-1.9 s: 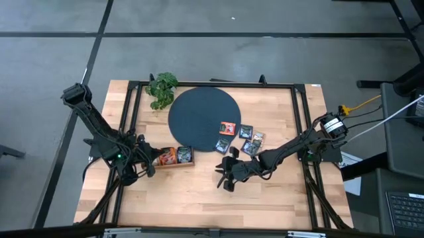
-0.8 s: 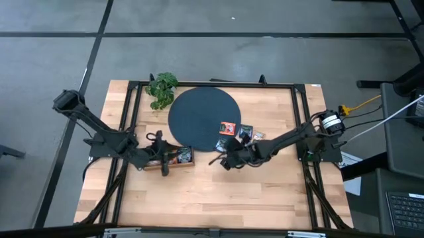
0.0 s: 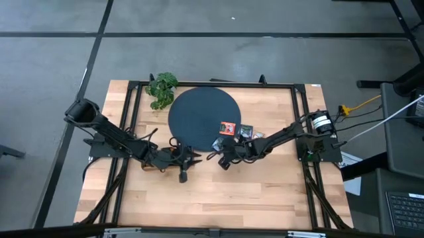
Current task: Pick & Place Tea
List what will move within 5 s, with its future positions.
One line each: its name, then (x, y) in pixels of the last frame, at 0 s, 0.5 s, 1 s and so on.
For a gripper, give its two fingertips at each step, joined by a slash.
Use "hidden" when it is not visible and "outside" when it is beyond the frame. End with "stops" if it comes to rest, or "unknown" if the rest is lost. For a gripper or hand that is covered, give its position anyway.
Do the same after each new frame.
dark blue tea packet: (219, 144) (213, 167) (214, 168) (218, 166) (222, 165) (223, 165) (224, 165) (224, 164) (225, 165) (225, 172) (223, 178)
robot's left gripper: (202, 156)/(202, 160) (204, 155)/(205, 159) (204, 163)/(204, 167) (216, 172)/(216, 176) (218, 169)/(218, 173) (221, 173)/(221, 174) (216, 175)/(216, 175) (217, 175)/(217, 175) (224, 170)/(224, 170) (220, 172)/(220, 172) (215, 181)/(215, 181)
robot's right gripper: (224, 151)/(224, 151) (222, 170)/(222, 169) (221, 172)/(221, 171) (221, 171)/(222, 171) (227, 165)/(227, 165) (237, 157)/(237, 156) (240, 158)/(240, 157) (238, 161)/(238, 161) (237, 157)/(237, 157) (235, 157)/(236, 156) (232, 172)/(234, 167)

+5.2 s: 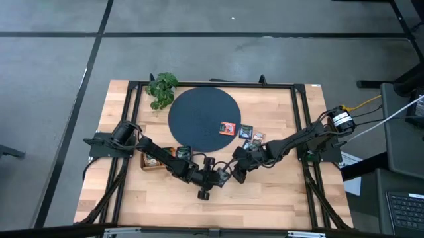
dark blue tea packet: (223, 178) (223, 177) (223, 178) (223, 178) (223, 180) (215, 175) (208, 171) (206, 172) (205, 174) (202, 173) (191, 164)
robot's left gripper: (216, 180)/(216, 180) (217, 180)/(217, 180) (220, 179)/(220, 179) (219, 179)/(219, 179) (213, 174)/(213, 174) (210, 167)/(211, 172) (210, 166)/(211, 174) (207, 170)/(206, 179) (207, 170)/(206, 177) (207, 171)/(207, 171) (193, 161)/(193, 161)
robot's right gripper: (231, 173)/(234, 167) (231, 174)/(234, 170) (227, 180)/(229, 177) (229, 179)/(229, 178) (228, 179)/(228, 179) (221, 173)/(221, 173) (213, 174)/(213, 174) (212, 178)/(212, 178) (209, 175)/(209, 175) (210, 175)/(210, 174) (213, 176)/(214, 170)

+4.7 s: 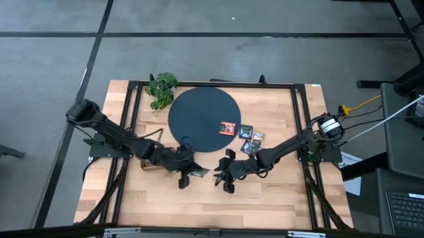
dark blue tea packet: (199, 173) (185, 159) (182, 155) (185, 155) stops
dark blue tea packet: (250, 148) (250, 148) (250, 148) (250, 148) (250, 148) (250, 148) hidden (232, 173) stops
beige tea packet: (258, 139) (258, 139) (258, 139) (258, 139) (258, 139) (258, 139) hidden hidden hidden (234, 163) (234, 161)
robot's left gripper: (204, 169)/(204, 169) (187, 156)/(187, 156) (183, 149)/(183, 149) (185, 147)/(185, 148) (186, 153)/(188, 157) (187, 155)/(188, 160) (197, 158)/(197, 164) (209, 166)/(210, 172) (222, 175)/(223, 180) (224, 176)/(224, 176) (224, 177)/(224, 177)
robot's right gripper: (214, 176)/(214, 172) (213, 174)/(214, 168) (212, 173)/(213, 167) (208, 169)/(209, 163) (205, 169)/(206, 164) (234, 159)/(236, 155) (251, 144)/(252, 143) (241, 156)/(241, 156) (229, 171)/(229, 171) (239, 180)/(240, 180) (241, 179)/(246, 176)

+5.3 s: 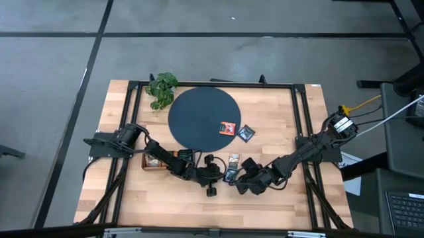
dark blue tea packet: (231, 176) (231, 176) (231, 177) (231, 176) (230, 176) (228, 178) (223, 180) (221, 180) (218, 180) (212, 175) (209, 171)
robot's left gripper: (223, 176)/(223, 177) (223, 176)/(223, 176) (223, 176)/(223, 176) (224, 176)/(224, 177) (223, 178)/(223, 178) (223, 181)/(223, 188) (222, 171)/(223, 180) (218, 178)/(218, 184) (220, 183)/(220, 183) (213, 178)/(213, 178) (207, 171)/(207, 172)
robot's right gripper: (235, 182)/(240, 178) (231, 185)/(236, 180) (230, 186)/(235, 181) (236, 181)/(238, 179) (238, 178)/(238, 178) (237, 181)/(238, 181) (229, 183)/(229, 183) (227, 183)/(227, 183) (223, 181)/(223, 178) (225, 183)/(225, 180) (218, 178)/(219, 175)

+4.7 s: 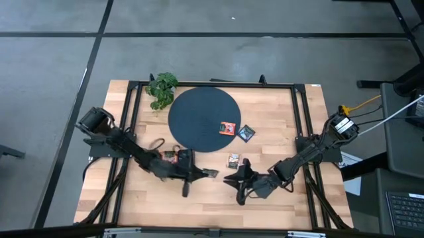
dark blue tea packet: (209, 173) (209, 170) (208, 169) (209, 169) (213, 179) (214, 181) (216, 184) (204, 180) (186, 159) stops
robot's left gripper: (209, 175)/(209, 175) (208, 170)/(208, 170) (209, 170)/(209, 171) (210, 169)/(210, 170) (209, 175)/(208, 180) (215, 180)/(214, 186) (215, 184)/(215, 185) (203, 180)/(203, 180) (186, 160)/(186, 160) (181, 155)/(181, 155) (183, 155)/(183, 155)
robot's right gripper: (224, 181)/(225, 178) (216, 177)/(216, 174) (214, 176)/(215, 167) (214, 173)/(214, 172) (218, 181)/(218, 181) (222, 185)/(222, 185) (222, 185)/(222, 184) (227, 184)/(227, 181) stops

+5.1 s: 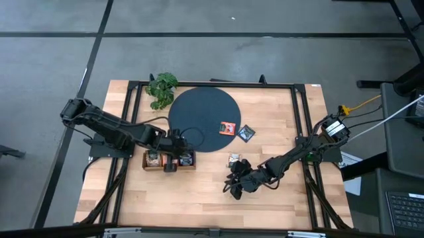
beige tea packet: (234, 161) (234, 161) (234, 161) (234, 161) (227, 172) (222, 181) stops
robot's left gripper: (183, 154)/(183, 154) (183, 152)/(183, 154) (185, 152)/(185, 156) (199, 164)/(198, 168) (210, 174)/(209, 178) (211, 177)/(211, 180) (215, 179)/(215, 179) (214, 186)/(214, 186) (216, 180)/(216, 180) (216, 180)/(216, 180) (218, 183)/(218, 183)
robot's right gripper: (225, 182)/(227, 178) (225, 182)/(227, 178) (227, 177)/(230, 173) (231, 169)/(233, 167) (232, 166)/(232, 166) (222, 183)/(222, 182) (228, 189)/(228, 188) (232, 198)/(232, 197) (232, 199)/(235, 193) (228, 194)/(233, 189) (223, 185)/(228, 179)

